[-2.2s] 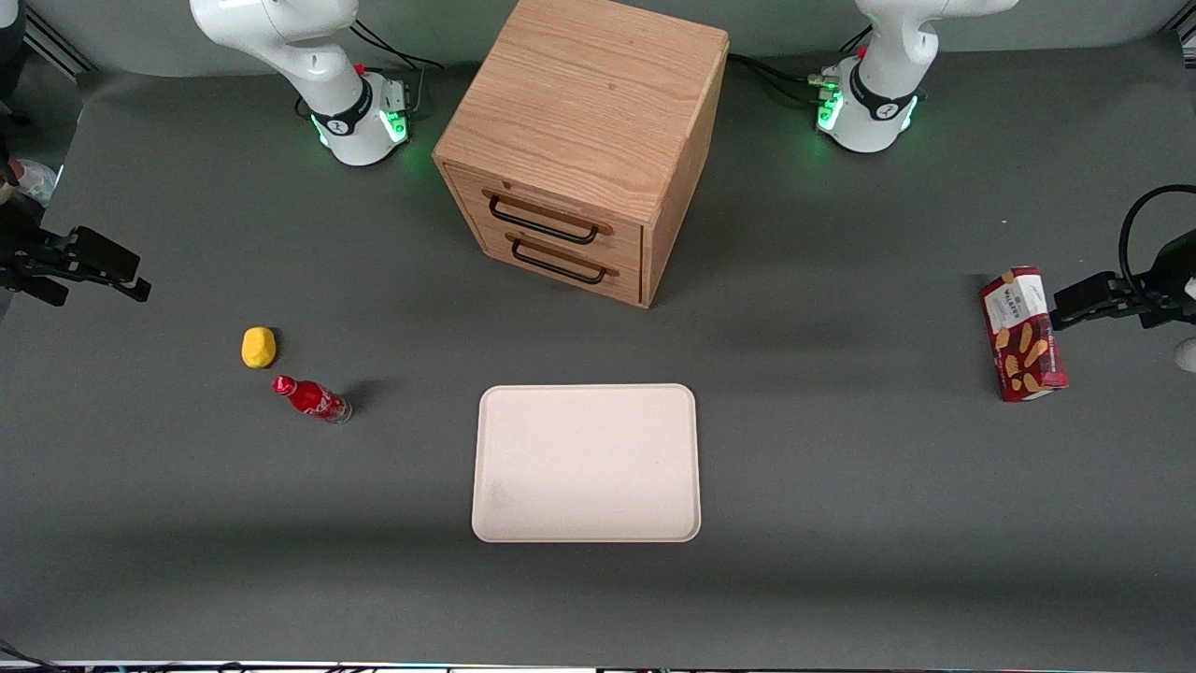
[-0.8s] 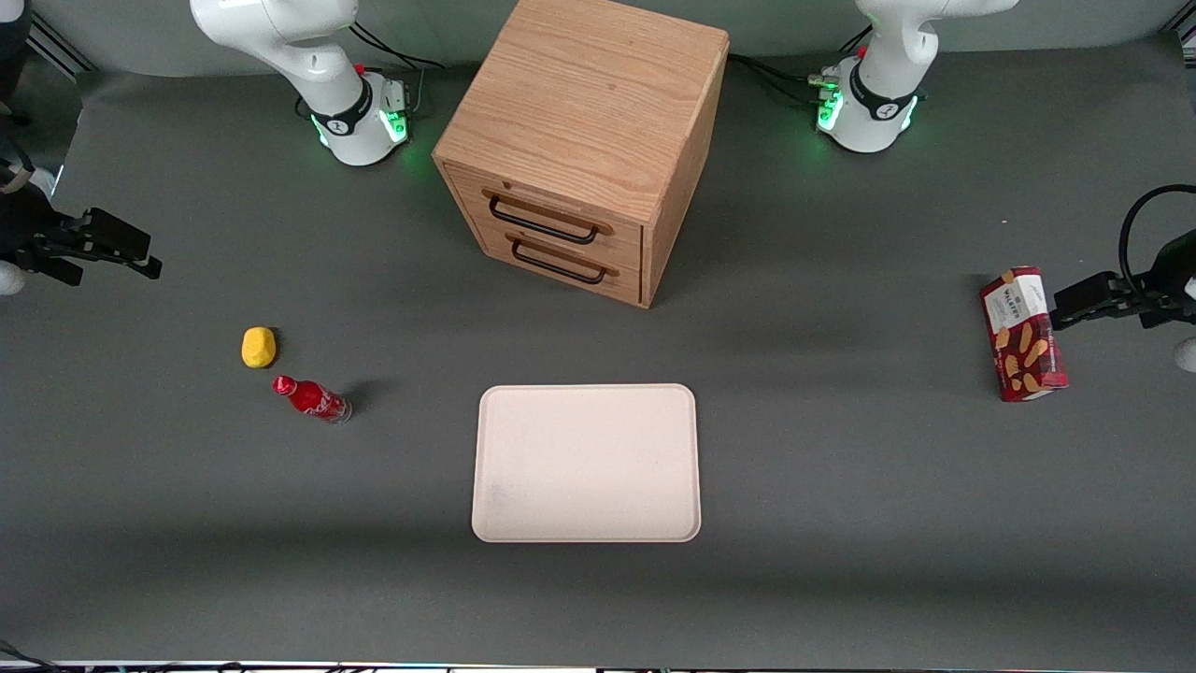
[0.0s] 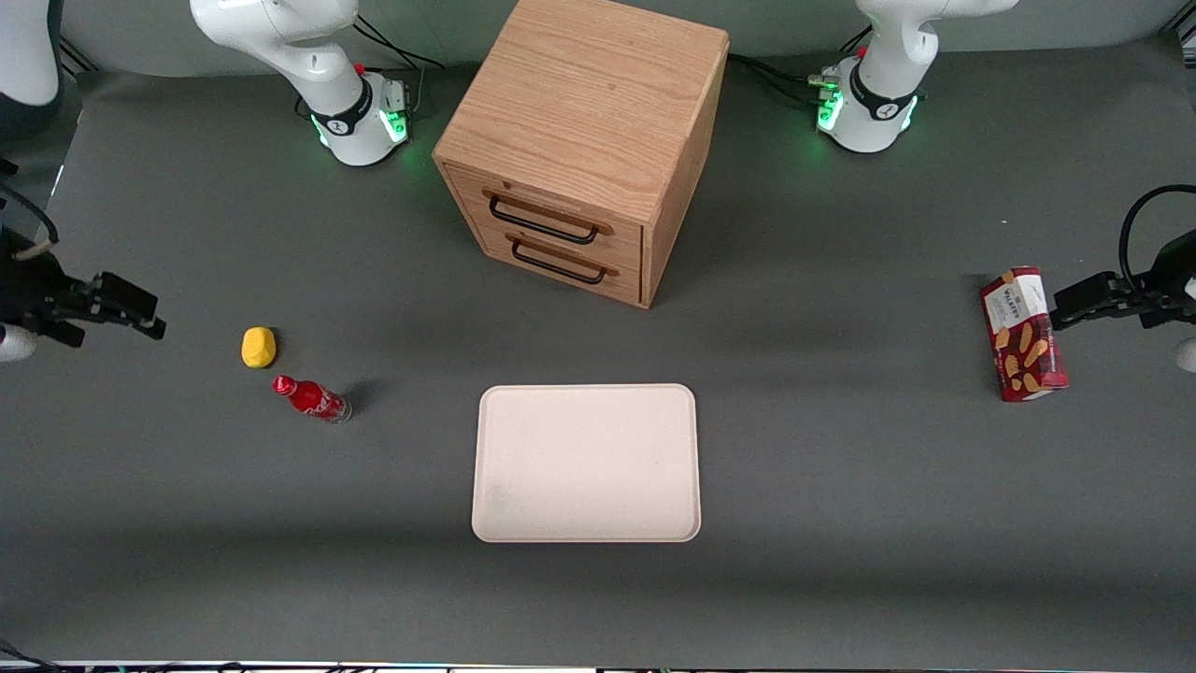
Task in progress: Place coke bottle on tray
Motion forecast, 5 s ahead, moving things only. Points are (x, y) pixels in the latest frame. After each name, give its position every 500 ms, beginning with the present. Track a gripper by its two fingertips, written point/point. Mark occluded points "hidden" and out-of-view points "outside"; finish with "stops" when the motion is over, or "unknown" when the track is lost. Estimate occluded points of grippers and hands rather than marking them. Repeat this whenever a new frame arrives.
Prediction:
red coke bottle: (314, 400) (314, 400) (314, 400) (314, 400) (314, 400) (314, 400) (314, 400) (314, 400) (314, 400) (290, 385) (233, 339)
gripper: (86, 341)/(160, 334) (106, 378)/(182, 369) (143, 356)/(215, 346) (204, 382)/(267, 373) (240, 392)/(298, 384) (257, 393)/(312, 386) (254, 397)/(309, 390) (255, 396)/(309, 390) (278, 397)/(296, 394) (268, 392)/(286, 390) (171, 336)/(194, 333)

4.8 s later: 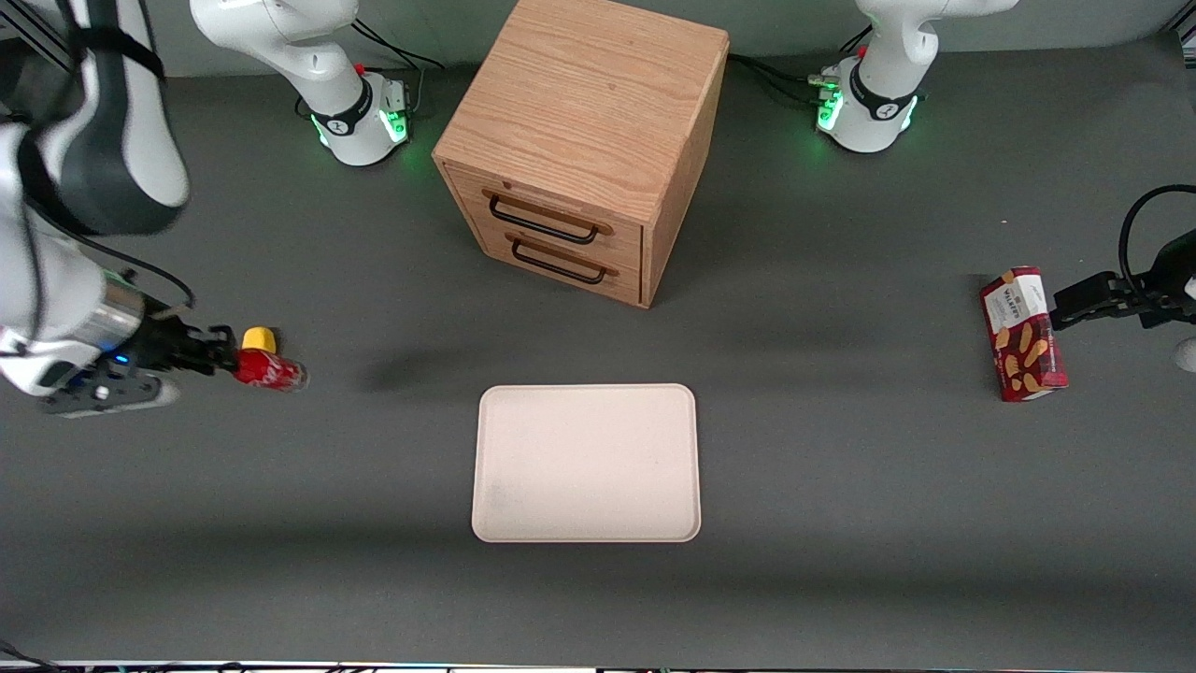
red coke bottle: (263, 368) (199, 305) (265, 325) (334, 358) (405, 401) (475, 444) (498, 467) stops
gripper: (217, 370)/(237, 367) (136, 303)/(161, 299) (159, 321)/(185, 317) (370, 333)/(394, 336) (432, 358)/(456, 361) (452, 438)/(473, 442) (468, 469)/(487, 473) (467, 473)/(486, 477) (447, 471)/(501, 481) (381, 396)/(447, 410) (217, 305)/(293, 316)

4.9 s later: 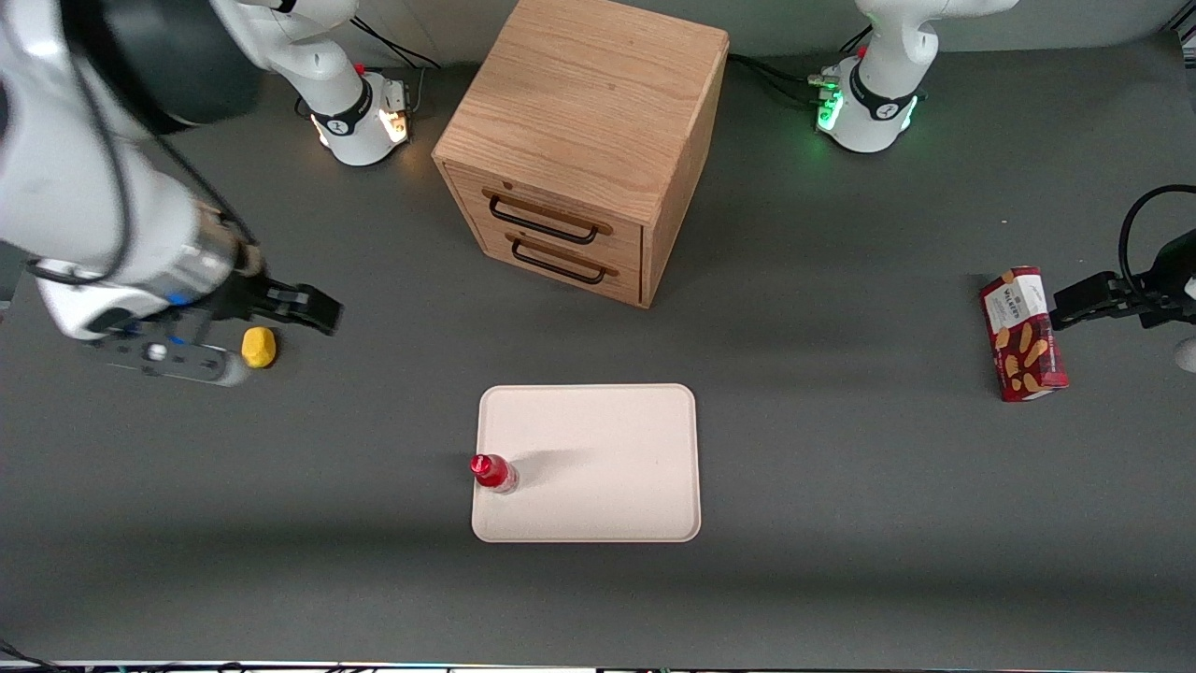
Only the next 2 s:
gripper: (255, 314)/(329, 327) (106, 282)/(185, 282) (85, 300)/(159, 297) stops

